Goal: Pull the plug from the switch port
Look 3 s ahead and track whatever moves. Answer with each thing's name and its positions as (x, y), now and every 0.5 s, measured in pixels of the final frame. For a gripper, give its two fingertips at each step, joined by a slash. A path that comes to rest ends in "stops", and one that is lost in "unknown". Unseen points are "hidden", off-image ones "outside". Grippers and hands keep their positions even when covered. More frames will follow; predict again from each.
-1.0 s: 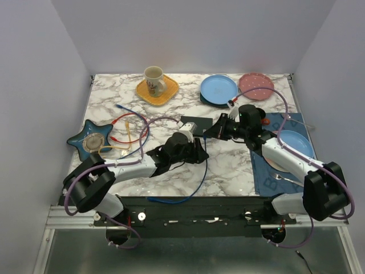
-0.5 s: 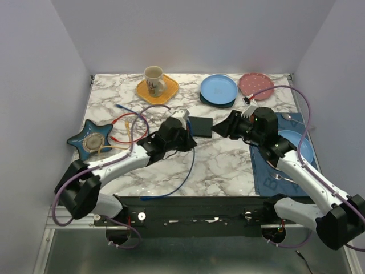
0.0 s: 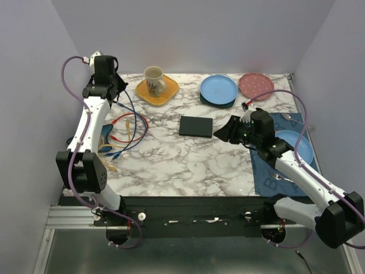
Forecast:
black network switch: (196, 127) (196, 127) (196, 127) (196, 127) (195, 131) (193, 143) (192, 145)
robot's left gripper: (122, 85)/(122, 85) (121, 112)/(135, 101) (157, 122)/(162, 119) (171, 124)/(175, 121) (175, 129)/(179, 127) (171, 147)/(174, 144) (149, 129)/(165, 121)
robot's right gripper: (214, 133)/(219, 134) (217, 138)/(221, 139) (216, 131)/(216, 131) (213, 129)/(213, 129) (213, 134)/(213, 134) (211, 145)/(211, 145) (224, 128)/(231, 130)

